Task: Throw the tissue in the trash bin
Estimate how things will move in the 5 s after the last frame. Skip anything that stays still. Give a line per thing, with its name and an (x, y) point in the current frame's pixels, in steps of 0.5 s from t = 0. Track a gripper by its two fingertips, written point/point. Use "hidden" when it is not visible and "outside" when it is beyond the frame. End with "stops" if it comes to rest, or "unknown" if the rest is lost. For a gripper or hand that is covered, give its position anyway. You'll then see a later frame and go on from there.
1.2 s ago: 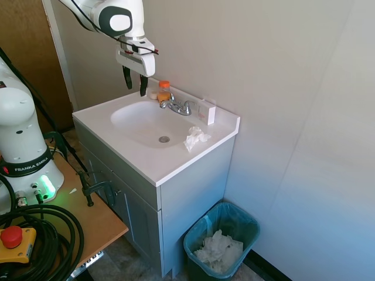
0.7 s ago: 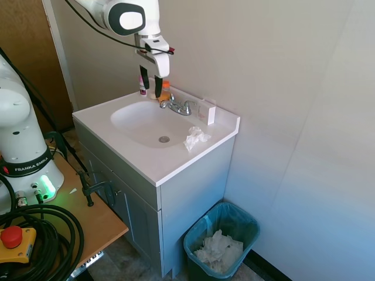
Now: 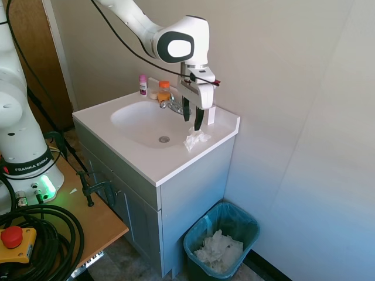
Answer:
crumpled white tissue: (196, 138) (196, 138) (196, 138) (196, 138) (201, 136) (207, 134) (221, 141) (245, 163) (246, 178) (237, 218) (227, 249)
robot gripper with black fingers: (187, 121)/(196, 130) (186, 127)/(197, 136) (186, 132)/(197, 140) (189, 135)/(199, 142) (196, 134)/(204, 140) (205, 133)/(209, 137) (221, 139)/(223, 142) (247, 161)/(247, 163) (248, 166)/(249, 170) (248, 165)/(252, 174) (250, 157)/(258, 174)

